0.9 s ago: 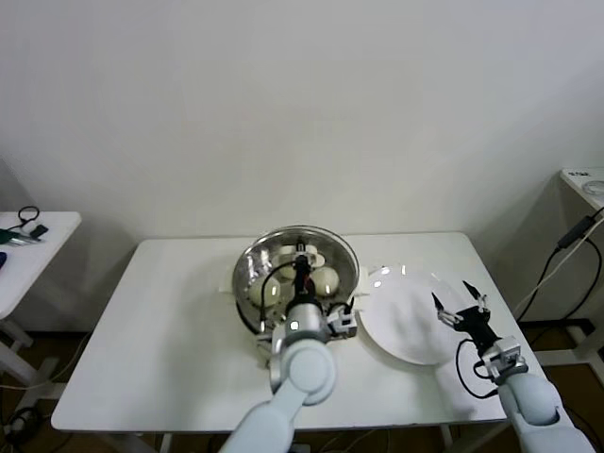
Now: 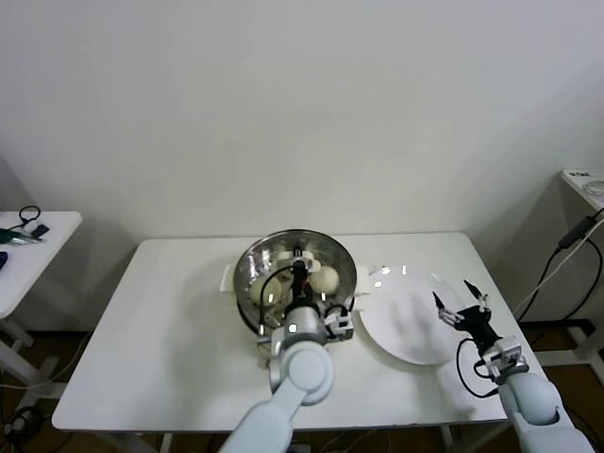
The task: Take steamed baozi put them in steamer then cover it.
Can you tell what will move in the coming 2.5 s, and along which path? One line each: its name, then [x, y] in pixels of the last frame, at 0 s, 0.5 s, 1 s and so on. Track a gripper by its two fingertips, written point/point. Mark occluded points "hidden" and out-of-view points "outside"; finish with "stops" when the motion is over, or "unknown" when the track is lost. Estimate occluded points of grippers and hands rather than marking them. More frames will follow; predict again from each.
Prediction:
robot's left gripper: [297, 243]/[297, 246] [298, 242]/[298, 245] [296, 238]/[297, 249] [287, 236]/[290, 262] [266, 236]/[275, 264] [199, 244]/[226, 269]

